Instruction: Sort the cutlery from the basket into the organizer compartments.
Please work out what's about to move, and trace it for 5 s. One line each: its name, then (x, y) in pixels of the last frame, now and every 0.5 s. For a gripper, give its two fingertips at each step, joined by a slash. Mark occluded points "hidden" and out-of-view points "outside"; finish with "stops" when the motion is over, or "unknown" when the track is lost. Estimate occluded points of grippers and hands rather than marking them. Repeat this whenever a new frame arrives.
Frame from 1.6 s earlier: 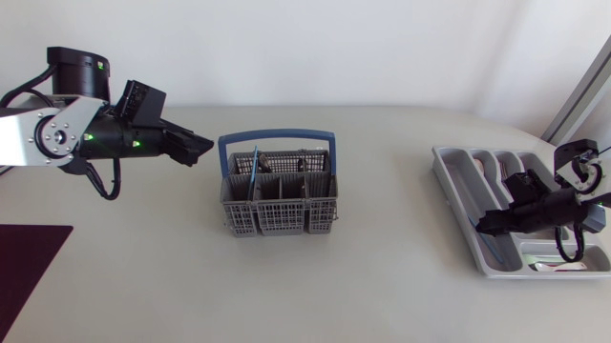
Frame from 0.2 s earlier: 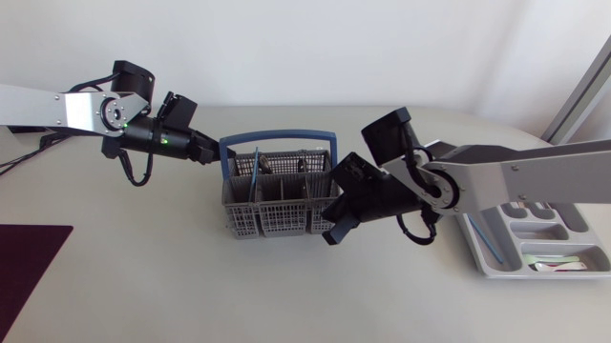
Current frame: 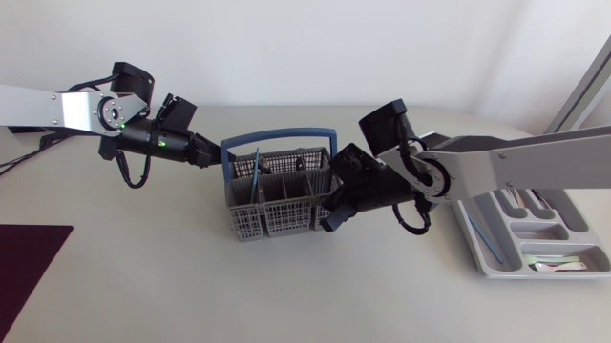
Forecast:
gray cutlery basket with blue handle: (283, 190) (284, 204) (285, 214) (287, 216) (288, 217) (288, 217) (295, 212) (290, 206) (287, 200) (283, 193) (283, 191)
blue straw: (255, 178) (279, 214) (294, 237) (296, 240) (297, 241) (297, 241) (303, 208) (314, 193) (312, 184) (311, 175) (310, 173)
small metal spoon: (273, 175) hidden hidden (263, 224) (263, 224) (263, 224) (274, 223) (286, 220) (290, 212) (293, 205) (294, 203)
robot's left gripper: (237, 164)/(237, 164) (253, 197)/(253, 197) (284, 233)/(284, 233) (242, 180)/(242, 180) (252, 151)/(252, 151) (270, 164)/(270, 164) (259, 169)/(259, 169) (234, 200)/(234, 200) (226, 202)/(226, 202) (226, 197)/(226, 197) (203, 174)/(203, 174)
robot's right gripper: (324, 206)/(324, 206) (336, 187)/(336, 187) (329, 178)/(329, 178) (354, 196)/(354, 196) (342, 265)/(342, 265) (319, 274)/(319, 274) (343, 244)/(343, 244) (348, 208)/(348, 208) (335, 176)/(335, 176) (342, 175)/(342, 175) (376, 179)/(382, 175)

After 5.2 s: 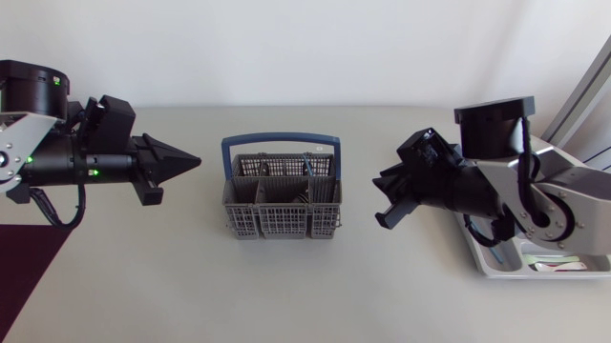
blue straw: (310, 173) (310, 173) hidden hidden hidden hidden hidden hidden (360, 149) (460, 163) (501, 197)
robot's left gripper: (203, 169)/(203, 169) (237, 187)/(237, 187) (243, 182)/(243, 182) (248, 180)/(248, 180) (249, 182)/(249, 182) (248, 188)/(248, 188) (248, 191)/(248, 191) (242, 186)/(242, 186) (245, 189)/(245, 189) (257, 193)/(257, 193) (271, 197)/(271, 198)
robot's right gripper: (373, 183)/(381, 176) (327, 185)/(337, 173) (311, 188)/(324, 173) (303, 173)/(316, 158) (298, 168)/(307, 158) (297, 164)/(298, 162) (295, 156)/(295, 156) (292, 141)/(292, 140) (354, 121)/(354, 121) (460, 135)/(461, 135) (500, 169)/(501, 168)

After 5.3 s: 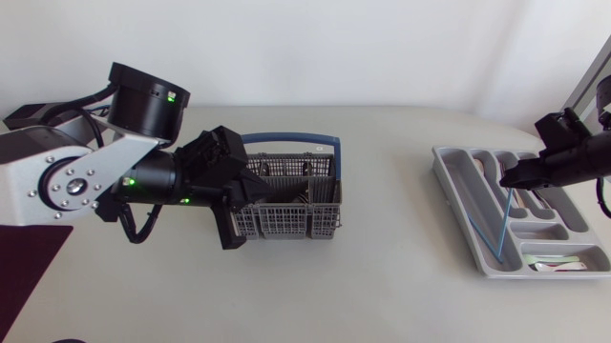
blue straw: (506, 213) (495, 225) (489, 231) (485, 233) stops
robot's left gripper: (273, 200)/(273, 200) (275, 212)/(275, 212) (273, 216)/(273, 216) (275, 197)/(275, 208) (281, 183)/(280, 203) (290, 179)/(287, 199) (296, 187)/(292, 205) (302, 189)/(297, 207) (306, 191)/(301, 209) (307, 199)/(304, 207) (306, 201)/(304, 206)
robot's right gripper: (498, 186)/(499, 186) (480, 202)/(480, 202) (474, 208)/(487, 206) (464, 204)/(493, 197) (432, 202)/(464, 186) (400, 209)/(431, 190) (391, 213)/(421, 193) stops

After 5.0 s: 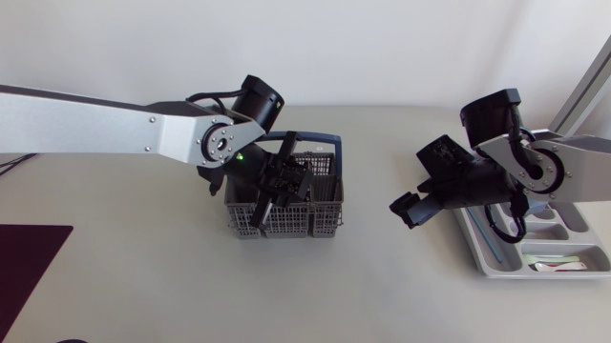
small metal spoon: hidden hidden (286, 196) (280, 170) (282, 155) (301, 129) (325, 121) (333, 125) (332, 123) hidden hidden
robot's left gripper: (306, 201)/(304, 206) (310, 198)/(307, 204) (287, 182)/(287, 182) (282, 160)/(282, 160) (271, 136)/(271, 136) (296, 106)/(297, 106) (307, 96)/(307, 96) (317, 105)/(317, 105) (315, 102)/(315, 102) (313, 99)/(320, 101) (302, 73)/(323, 79)
robot's right gripper: (389, 211)/(419, 191) (389, 211)/(419, 191) (384, 213)/(414, 192) (373, 214)/(402, 192) (368, 189)/(403, 162) (343, 170)/(384, 137) (325, 145)/(366, 114) (323, 136)/(351, 115) (331, 123)/(340, 116) (334, 123)/(335, 122) (333, 137)/(334, 136)

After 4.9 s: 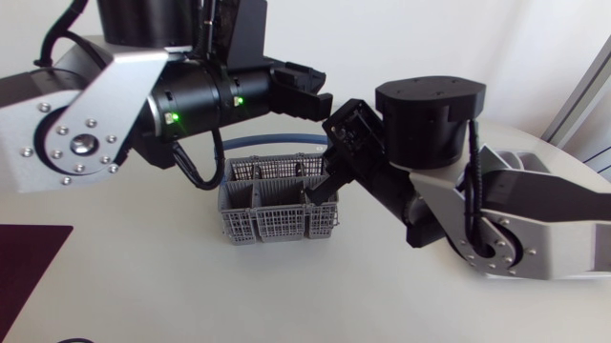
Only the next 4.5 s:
small metal spoon: hidden (388, 146) (462, 176) (502, 208) (542, 241) (561, 259) stops
robot's left gripper: (309, 83)/(327, 89) (261, 54)/(287, 64) (231, 93)/(259, 109) (200, 103)/(238, 124) (177, 114)/(222, 136) (160, 119)/(207, 141) (135, 134)/(182, 156) (141, 156)/(180, 177) (184, 189)/(197, 198) (205, 196)/(206, 196)
robot's right gripper: (330, 132)/(331, 132) (385, 152)/(386, 152) (454, 183)/(455, 183) (513, 238)/(513, 237) (557, 255)/(557, 254) (565, 266)/(565, 261) (559, 259)/(562, 224) (446, 216)/(459, 179) (369, 216)/(379, 198) (342, 199)/(343, 197)

